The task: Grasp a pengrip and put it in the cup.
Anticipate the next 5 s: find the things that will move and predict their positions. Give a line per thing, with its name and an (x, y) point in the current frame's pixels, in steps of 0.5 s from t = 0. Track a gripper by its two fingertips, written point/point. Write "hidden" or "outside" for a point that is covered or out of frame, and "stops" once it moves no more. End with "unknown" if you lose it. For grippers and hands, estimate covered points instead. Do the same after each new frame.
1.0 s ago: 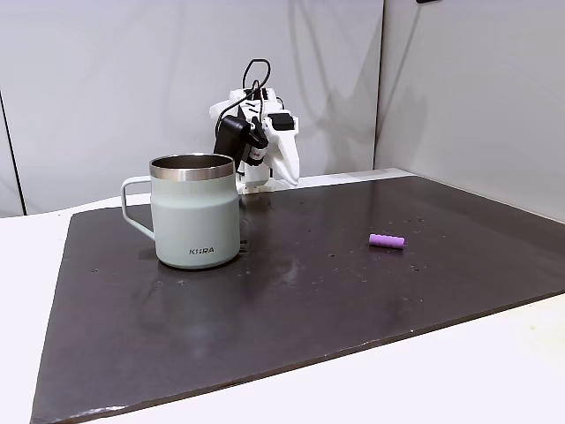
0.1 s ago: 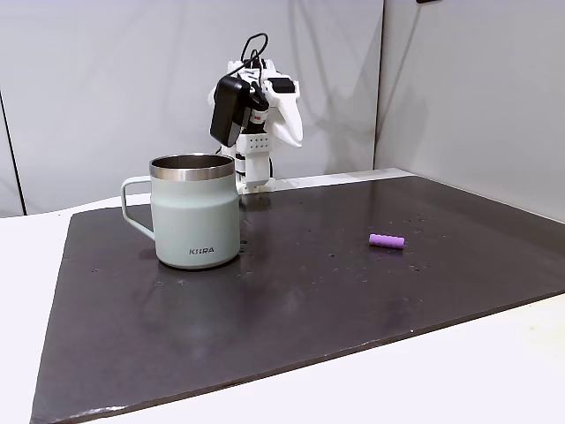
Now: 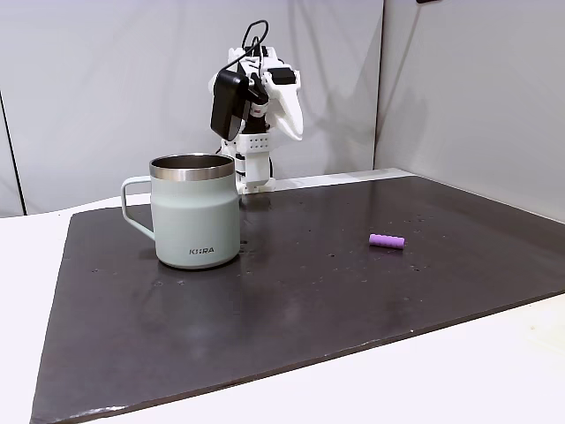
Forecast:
purple pen grip: (387, 241) (387, 241) (387, 241) (387, 241) (388, 242) (389, 243) (385, 241) (391, 184) (369, 110) (279, 72) (210, 71)
white robot gripper: (300, 135)/(298, 140) (327, 132)/(323, 131) (365, 157)/(359, 152) (385, 188)/(378, 178) (387, 216)/(381, 204) (385, 243)/(380, 230) (379, 245)/(377, 236) (386, 187)/(384, 182) (364, 112)/(362, 109) (274, 74)/(274, 72) (204, 72)/(206, 72)

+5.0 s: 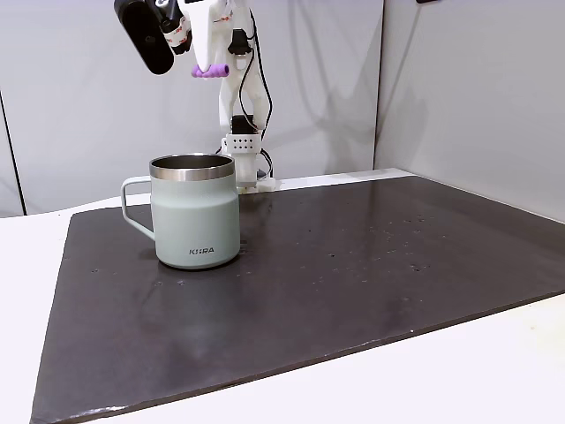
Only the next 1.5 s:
purple pen grip: (210, 71) (188, 84) hidden hidden
white robot gripper: (204, 72)/(206, 72) (182, 84)/(184, 87) (175, 74)/(185, 91) (169, 65)/(185, 95)

